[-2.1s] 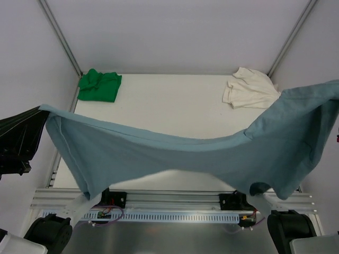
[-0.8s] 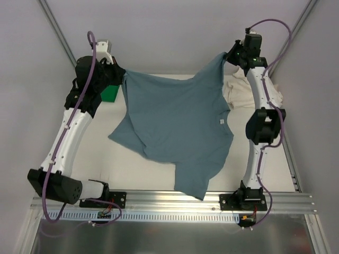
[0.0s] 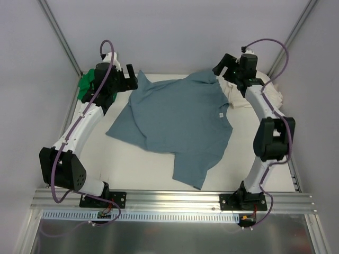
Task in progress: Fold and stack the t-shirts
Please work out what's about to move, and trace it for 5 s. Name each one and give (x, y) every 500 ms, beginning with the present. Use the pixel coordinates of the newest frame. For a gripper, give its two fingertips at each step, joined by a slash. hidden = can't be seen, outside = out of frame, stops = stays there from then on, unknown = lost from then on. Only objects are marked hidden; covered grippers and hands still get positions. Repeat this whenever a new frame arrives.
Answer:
blue-grey t-shirt: (179, 121) (179, 121) (179, 121) (179, 121) (178, 123) (174, 130) (173, 131) (173, 131) (174, 131) (178, 134) (179, 134)
robot's left gripper: (118, 82)/(137, 80) (136, 128)/(148, 118) (133, 136)/(144, 124) (127, 140)/(139, 128) (125, 150)/(136, 136) (120, 169)/(128, 153) (125, 142)/(138, 129) (128, 132)/(144, 125) (124, 131)/(140, 124) (117, 129)/(134, 122) (120, 130)/(136, 124)
robot's right gripper: (214, 70)/(227, 76) (221, 99)/(237, 104) (225, 109)/(242, 113) (227, 113)/(244, 116) (228, 114)/(245, 117) (228, 114)/(245, 117) (209, 118)/(223, 123) (201, 134)/(215, 140) (207, 138)/(223, 145) (222, 143)/(236, 155) (219, 122)/(232, 134)

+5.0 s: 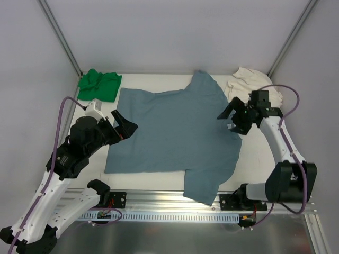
blue-grey t-shirt: (179, 134) (179, 134) (179, 134) (179, 134) (179, 137) (179, 147) stops
robot's left gripper: (121, 131)/(137, 125) (138, 114)/(155, 111) (132, 111)/(147, 105) (137, 115)/(151, 108) (137, 118)/(149, 110) (132, 132)/(145, 124) (130, 110)/(143, 104) (133, 115)/(145, 112) (134, 120)/(147, 117) stops
robot's right gripper: (218, 118)/(231, 129) (205, 97)/(216, 107) (202, 93)/(213, 102) (202, 102)/(213, 111) (206, 110)/(216, 121) (210, 124)/(220, 136) (217, 93)/(228, 104) (212, 81)/(219, 92) (216, 74)/(222, 85) (216, 78)/(221, 89) (209, 79)/(213, 91)

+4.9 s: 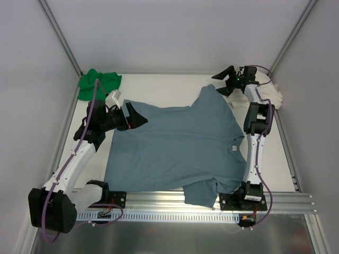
robot's left gripper: (134, 122)/(147, 119) (134, 122)/(147, 120) (133, 124)/(146, 123) (132, 125)/(145, 123) (132, 126)/(145, 125) (132, 126)/(144, 125) (132, 127)/(145, 126) (132, 129)/(145, 127) stops
robot's right gripper: (212, 78)/(216, 90) (208, 92)/(208, 92) (222, 92)/(222, 92) (224, 102)/(224, 102) (214, 123)/(220, 131) (216, 103)/(226, 114) (208, 100)/(211, 104) (207, 99)/(211, 104) (208, 101)/(211, 106) (207, 102)/(212, 107) (208, 111)/(208, 111)

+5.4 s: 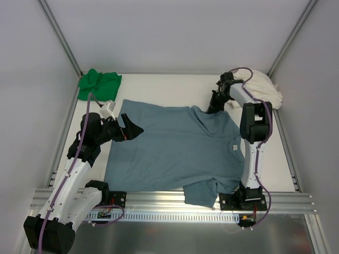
robot's left gripper: (129, 130)/(142, 129) (128, 133)/(142, 131) (128, 132)/(141, 131) (128, 136)/(141, 134) (128, 139)/(140, 138) (127, 141)/(140, 140) (126, 142)/(139, 141) stops
robot's right gripper: (207, 114)/(207, 114) (209, 99)/(209, 99) (192, 128)/(195, 129) (190, 132)/(205, 134) (186, 115)/(199, 117) (190, 117)/(200, 119) (191, 120)/(191, 120) (165, 134)/(180, 136) (177, 132)/(193, 133) (200, 142)/(213, 143) (205, 138)/(218, 140)

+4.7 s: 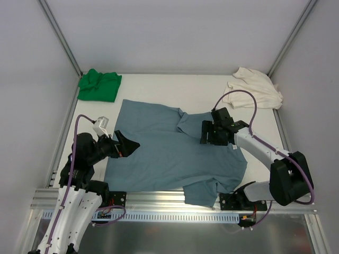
robot's right gripper: (201, 142)/(214, 143) (205, 137)/(217, 140) (203, 139)/(212, 141) (203, 139)/(212, 141) (204, 136)/(210, 137) (202, 134)/(212, 137) (202, 134)/(213, 137) (204, 127)/(215, 130) (203, 130)/(214, 134) (204, 134)/(214, 138) (203, 139)/(207, 140)

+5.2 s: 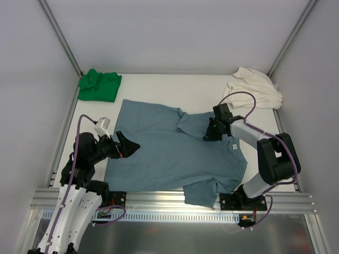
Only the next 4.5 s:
blue-grey t-shirt: (177, 150) (177, 150) (177, 150) (177, 150) (177, 150) (177, 150) (177, 146) (176, 140) (175, 137) (174, 134)
robot's left gripper: (126, 145)/(139, 144) (126, 143)/(139, 141) (127, 101)/(142, 96) (118, 104)/(131, 97) (120, 104)/(132, 97) (127, 102)/(127, 101) (127, 101)/(128, 101) (124, 81)/(124, 81) (123, 81)/(124, 81) (121, 83)/(121, 83)
robot's right gripper: (205, 139)/(205, 139) (207, 131)/(207, 131) (210, 118)/(210, 118) (209, 121)/(209, 121) (210, 123)/(210, 123) (212, 122)/(212, 122) (213, 112)/(213, 112) (217, 82)/(217, 82) (222, 77)/(222, 77) (226, 88)/(226, 88)

